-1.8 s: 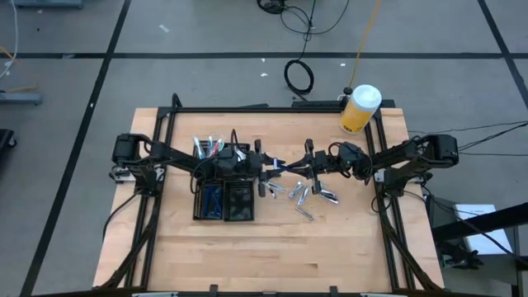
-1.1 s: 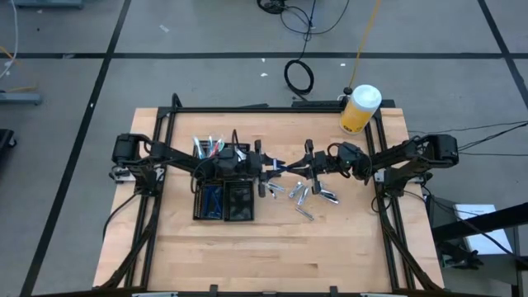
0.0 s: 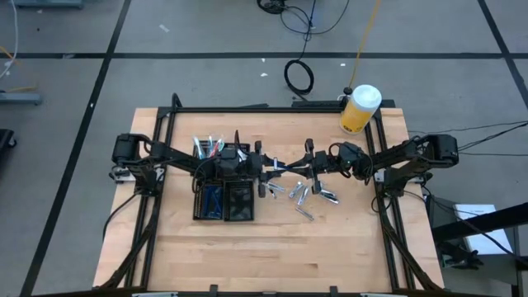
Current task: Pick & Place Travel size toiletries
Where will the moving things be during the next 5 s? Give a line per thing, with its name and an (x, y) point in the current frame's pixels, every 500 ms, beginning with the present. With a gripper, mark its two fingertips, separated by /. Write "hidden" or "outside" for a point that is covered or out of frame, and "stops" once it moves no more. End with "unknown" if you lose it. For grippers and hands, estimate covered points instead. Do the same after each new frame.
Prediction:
blue disposable razor: (285, 167) (285, 167) (285, 167) (285, 167) (285, 167) (285, 167) (285, 166) (276, 162) (229, 180) (207, 191) (208, 196)
robot's left gripper: (286, 165)/(287, 170) (286, 163)/(287, 169) (286, 163)/(287, 169) (286, 163)/(287, 169) (286, 163)/(287, 169) (286, 164)/(287, 168) (286, 166)/(287, 167) (282, 162)/(282, 163) (231, 166)/(231, 167) (209, 202)/(209, 203) (208, 202)/(212, 207)

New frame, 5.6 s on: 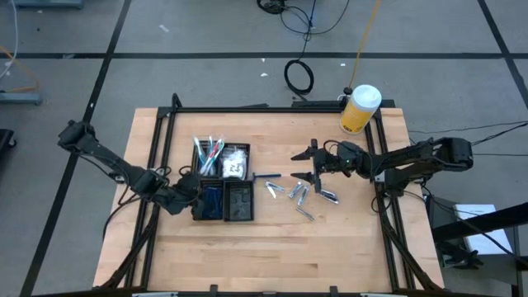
blue disposable razor: (266, 176) (266, 176) (266, 176) (266, 178) (269, 175) (273, 162) (276, 164) (277, 167) (277, 168) (277, 168) (274, 163)
silver nail clipper: (276, 186) (276, 186) (276, 183) (275, 182) (272, 180) stops
small silver nail clipper: (271, 191) (271, 191) (273, 186) (273, 184) (274, 182) (275, 178) stops
robot's left gripper: (208, 196)/(213, 203) (229, 171)/(232, 182) (231, 155)/(236, 166) (236, 154)/(242, 164) (237, 154)/(242, 164) (237, 154)/(242, 164) (244, 155)/(249, 166) (261, 159)/(264, 172) (280, 160)/(282, 174) (281, 165)/(282, 170) (279, 163)/(279, 164)
robot's right gripper: (291, 173)/(290, 159) (275, 181)/(275, 169) (273, 181)/(273, 172) (274, 182)/(274, 178) (275, 178)/(275, 177) (280, 163)/(280, 162) (282, 163)/(282, 162) (282, 170)/(282, 168) stops

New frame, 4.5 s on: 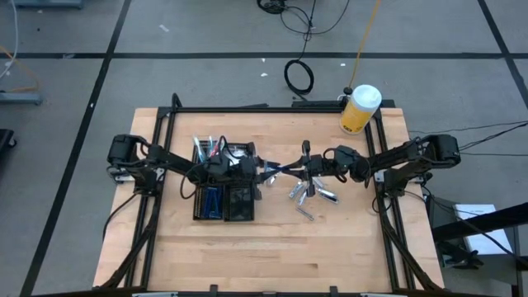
blue disposable razor: (277, 168) (274, 163) (221, 185) (216, 194) (214, 199) stops
silver nail clipper: (317, 181) (317, 181) (317, 181) (317, 181) (317, 181) (317, 181) (317, 181) (314, 180) (302, 174) (287, 173) (287, 176)
robot's left gripper: (281, 165)/(282, 170) (279, 163)/(279, 164) (234, 182)/(234, 183) (213, 197)/(215, 199) (212, 193)/(218, 199) (226, 171)/(227, 184) (227, 151)/(231, 163) (234, 151)/(238, 161) (241, 153)/(245, 164) (267, 163)/(269, 175) (284, 170)/(284, 183)
robot's right gripper: (282, 170)/(282, 169) (282, 173)/(282, 165) (283, 171)/(284, 158) (283, 170)/(284, 158) (283, 170)/(284, 158) (293, 169)/(296, 158) (315, 185)/(319, 175) (318, 184)/(320, 179) (305, 177)/(306, 174) (285, 173)/(285, 170) (286, 178)/(285, 175)

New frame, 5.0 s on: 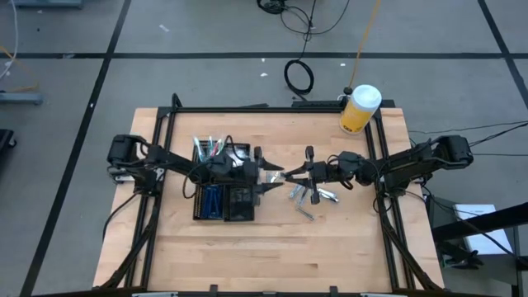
silver nail clipper: (287, 176) (287, 176) (286, 176) hidden hidden hidden hidden hidden (238, 200) stops
silver nail clipper: (269, 177) (269, 177) (269, 177) (269, 177) (269, 177) (269, 177) (269, 177) (269, 177) (269, 177) hidden (294, 176)
small silver nail clipper: (275, 177) (275, 177) (275, 177) (275, 177) (275, 177) (275, 177) (275, 177) (275, 177) (275, 177) hidden (288, 179)
robot's left gripper: (284, 170)/(284, 183) (291, 168)/(291, 182) (291, 173)/(291, 181) (289, 171)/(289, 173) (245, 175)/(246, 176) (237, 204)/(239, 206) (237, 201)/(240, 204) (235, 197)/(242, 207) (254, 182)/(258, 195) (260, 177)/(263, 192) (260, 172)/(263, 187)
robot's right gripper: (286, 178)/(285, 175) (285, 178)/(285, 175) (286, 179)/(285, 176) (286, 180)/(287, 170) (288, 180)/(289, 164) (288, 178)/(289, 164) (288, 179)/(290, 165) (288, 179)/(290, 164) (267, 182)/(269, 169) (281, 180)/(284, 168) (292, 180)/(295, 170)

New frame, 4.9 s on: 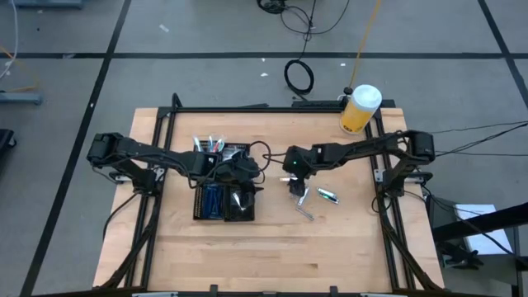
silver nail clipper: (294, 176) (293, 176) (291, 175) (289, 172) (286, 168) (293, 166) (300, 163) (299, 162) (285, 164) (271, 166) hidden
small silver nail clipper: (288, 179) (288, 179) (287, 178) (287, 174) (286, 169) (293, 167) (300, 164) (299, 163) (285, 165) (271, 167) hidden
robot's left gripper: (260, 173)/(263, 188) (259, 171)/(263, 185) (260, 169)/(264, 184) (260, 170)/(264, 184) (260, 164)/(265, 178) (283, 157)/(286, 173) (294, 148)/(298, 164) (301, 154)/(303, 170) (301, 158)/(302, 165) (295, 157)/(296, 161) (249, 178)/(250, 182)
robot's right gripper: (289, 184)/(291, 173) (293, 183)/(295, 174) (293, 185)/(295, 176) (295, 183)/(296, 181) (286, 170)/(286, 168) (299, 158)/(299, 156) (299, 164)/(298, 162) (298, 164)/(298, 162) (298, 165)/(298, 162) (295, 166)/(296, 156) (294, 166)/(296, 152)

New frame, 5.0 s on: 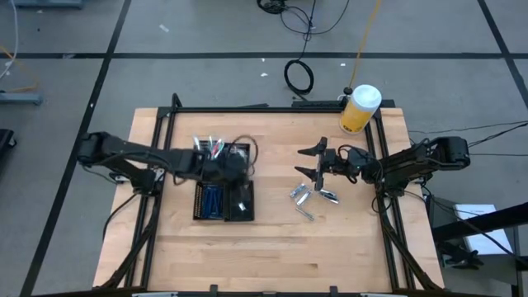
robot's left gripper: (251, 176)/(252, 179) (244, 196)/(245, 198) (239, 193)/(245, 201) (250, 182)/(252, 197) (245, 158)/(246, 172) (240, 149)/(242, 162) stops
robot's right gripper: (294, 166)/(296, 152) (294, 166)/(296, 153) (294, 166)/(296, 153) (293, 173)/(295, 160) (319, 198)/(322, 186) (331, 208)/(334, 200) (333, 205)/(334, 198) (342, 199)/(343, 192) (330, 204)/(330, 198) (339, 188)/(342, 182) (332, 200)/(334, 195)

